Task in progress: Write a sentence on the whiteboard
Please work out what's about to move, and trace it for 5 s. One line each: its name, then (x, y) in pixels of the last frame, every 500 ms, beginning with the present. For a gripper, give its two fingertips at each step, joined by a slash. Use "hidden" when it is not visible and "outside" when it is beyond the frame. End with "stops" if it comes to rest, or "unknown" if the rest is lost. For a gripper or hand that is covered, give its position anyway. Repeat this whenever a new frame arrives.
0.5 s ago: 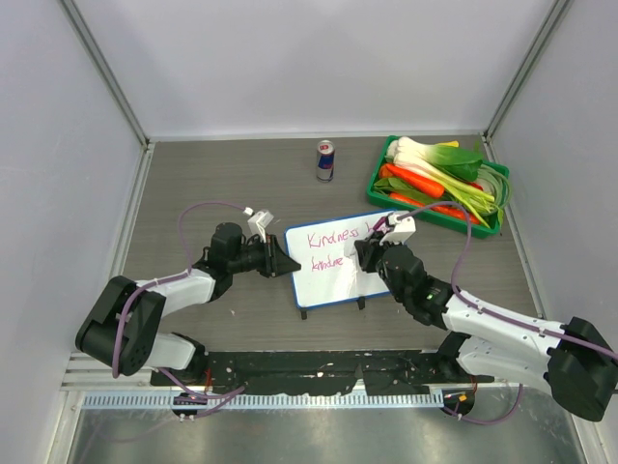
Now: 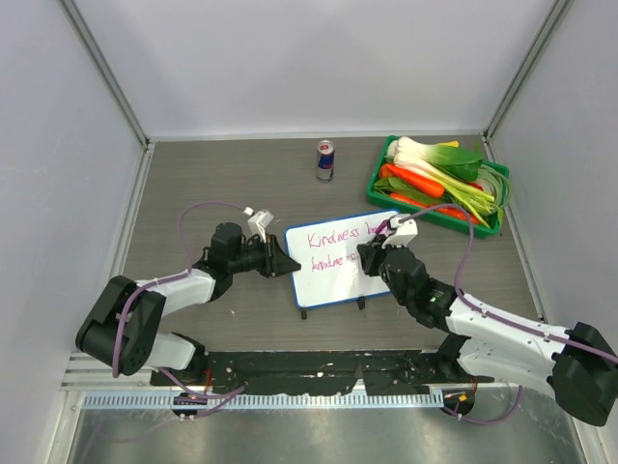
white marker with magenta cap: (371, 239) (374, 239) (378, 240) (381, 241) (382, 241) (383, 241) (384, 242) (385, 254) (397, 287) (391, 303) (385, 300)
robot's left gripper: (297, 265)/(300, 266) (297, 265)/(300, 266) (297, 265)/(300, 266) (297, 265)/(300, 266) (297, 265)/(300, 266) (297, 265)/(300, 266) (295, 264)/(298, 265) (265, 252)/(289, 255) (250, 253)/(277, 249) (248, 252)/(273, 243) (237, 247)/(265, 237)
robot's right gripper: (361, 246)/(365, 246) (360, 249)/(363, 249) (359, 248)/(362, 248) (369, 246)/(372, 246) (366, 248)/(369, 248) (373, 241)/(376, 241) (369, 249)/(372, 249) (371, 262)/(374, 262) (381, 293)/(383, 295) (374, 306)/(395, 318) (368, 257)/(398, 261)

